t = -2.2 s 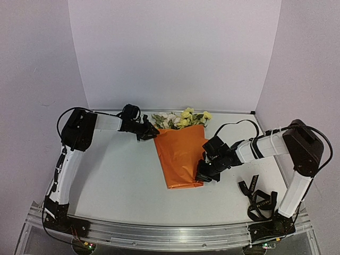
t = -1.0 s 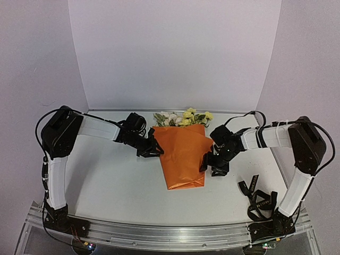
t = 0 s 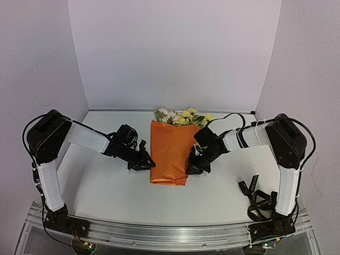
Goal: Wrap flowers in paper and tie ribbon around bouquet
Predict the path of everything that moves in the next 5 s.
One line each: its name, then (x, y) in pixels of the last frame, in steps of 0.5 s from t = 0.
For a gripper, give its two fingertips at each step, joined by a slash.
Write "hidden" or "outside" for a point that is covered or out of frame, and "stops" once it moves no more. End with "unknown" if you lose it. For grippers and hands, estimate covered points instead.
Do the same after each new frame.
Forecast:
black printed ribbon: (259, 200) (259, 200) (259, 200) (257, 198) (252, 194) (244, 190) (233, 188) (222, 185) (209, 178) (190, 182) (186, 180)
left gripper: (156, 165)/(151, 168) (156, 157)/(148, 161) (156, 150)/(146, 154) (159, 145)/(148, 149) (165, 143)/(155, 147) (171, 145)/(160, 150) (176, 150)/(165, 158) (181, 156)/(170, 167) (161, 135)/(157, 141) (141, 110)/(138, 115) (135, 105)/(134, 109)
right gripper: (186, 173)/(191, 174) (208, 180)/(213, 182) (229, 188)/(236, 190) (237, 185)/(243, 187) (228, 170)/(234, 173) (215, 159)/(221, 162) (198, 153)/(204, 156) (182, 147)/(187, 151) (204, 156)/(221, 166) (242, 190)/(258, 193) (251, 197)/(263, 204)

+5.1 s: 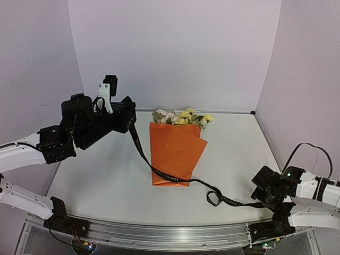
black printed ribbon: (186, 180) (181, 180) (175, 182) (179, 191) (176, 190) (175, 191) (174, 191) (171, 190) (167, 188) stops
left gripper: (135, 104)/(133, 109) (122, 103)/(120, 108) (106, 108)/(105, 112) (81, 142)/(79, 147) (69, 159)/(66, 162) (64, 162)/(61, 165) (60, 164)/(58, 166) (61, 159)/(51, 167) (80, 146)/(60, 162) (116, 138)/(90, 155) (149, 147)/(126, 159)
right gripper: (252, 197)/(263, 206) (257, 196)/(268, 205) (264, 198)/(271, 206) (275, 184)/(282, 188) (279, 175)/(286, 179) (282, 172)/(288, 176) (283, 170)/(290, 173) (277, 167)/(290, 173) (252, 165)/(271, 174) (216, 165)/(235, 172) (191, 165)/(206, 171)

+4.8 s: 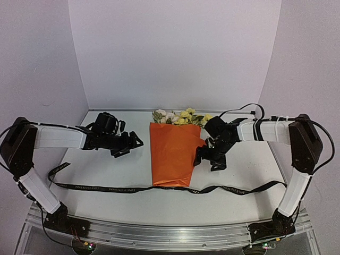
bouquet in orange paper: (176, 147) (176, 147) (176, 147) (176, 147) (175, 146) (175, 148) (175, 150) (175, 154) (176, 160) (176, 166) (176, 166)
left gripper: (143, 143)/(118, 157) (157, 153)/(137, 162) (161, 159)/(147, 167) (161, 155)/(145, 163) (160, 151)/(144, 160) (159, 151)/(142, 160) (157, 151)/(139, 160) (153, 151)/(134, 161) (142, 151)/(123, 164) (130, 153)/(110, 169) (100, 166)/(85, 187)
right gripper: (194, 165)/(211, 171) (186, 165)/(199, 171) (186, 165)/(194, 168) (187, 163)/(192, 166) (188, 161)/(190, 163) (187, 162)/(190, 164) (187, 163)/(190, 166) (186, 166)/(191, 170) (186, 175)/(194, 182) (190, 181)/(201, 192) (219, 183)/(235, 193)

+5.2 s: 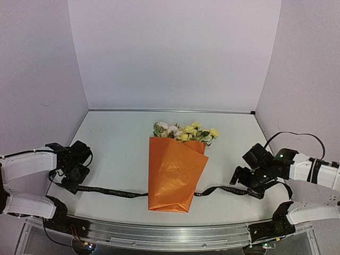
black printed ribbon: (167, 192) (167, 192) (167, 192) (168, 192) (169, 191) (172, 189) (174, 184) (177, 180) (183, 175) (190, 170) (198, 164)
left gripper: (88, 171)/(74, 194) (80, 171)/(69, 193) (75, 177)/(67, 190) (73, 177)/(67, 182) (73, 172)/(67, 176) (74, 168)/(68, 172) (76, 164)/(70, 168) (78, 160)/(73, 164) (100, 152)/(95, 157) (136, 142)/(131, 148) (171, 131)/(167, 138)
right gripper: (231, 184)/(249, 194) (245, 185)/(263, 197) (248, 187)/(266, 199) (249, 187)/(266, 202) (250, 188)/(263, 200) (254, 189)/(259, 194) (254, 178)/(260, 183) (255, 168)/(261, 172) (254, 163)/(260, 167) (252, 162)/(258, 165) (249, 160)/(255, 163)

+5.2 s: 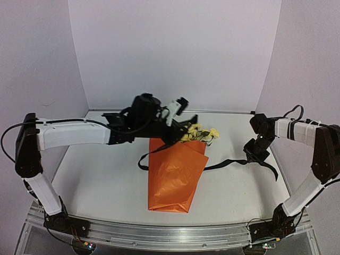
black printed ribbon: (202, 162) (204, 169) (202, 171) (197, 173) (187, 175) (184, 177) (184, 177) (184, 177) (185, 177) (187, 179) (187, 180)
left gripper: (188, 126)/(183, 134) (200, 160)/(190, 168) (212, 168)/(197, 176) (195, 147)/(180, 156) (156, 128)/(146, 135) (146, 144)/(137, 150) (135, 147)/(126, 153) (136, 147)/(127, 153) (145, 151)/(133, 157) (156, 159)/(140, 167) (157, 165)/(141, 171)
right gripper: (248, 159)/(254, 162) (243, 153)/(248, 156) (240, 147)/(245, 149) (225, 143)/(229, 145) (199, 154)/(207, 153) (184, 171)/(196, 166) (162, 178)/(172, 173) (160, 179)/(167, 175) (168, 179)/(172, 176) (177, 183)/(181, 180) (177, 188)/(181, 186)

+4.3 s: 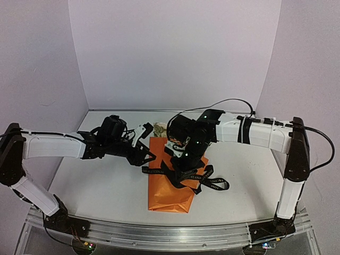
left gripper: (156, 157)/(139, 165) (157, 163)/(141, 170) (157, 168)/(142, 175) (159, 168)/(143, 175) (160, 164)/(144, 172) (161, 159)/(144, 168) (161, 155)/(144, 165) (161, 155)/(144, 165) (161, 159)/(144, 167) (161, 161)/(144, 169) (157, 150)/(143, 159)
right gripper: (177, 181)/(181, 178) (177, 186)/(181, 184) (177, 192)/(182, 190) (181, 189)/(185, 187) (185, 187)/(188, 185) (185, 192)/(189, 190) (185, 191)/(189, 189) (185, 188)/(189, 186) (177, 172)/(182, 171) stops

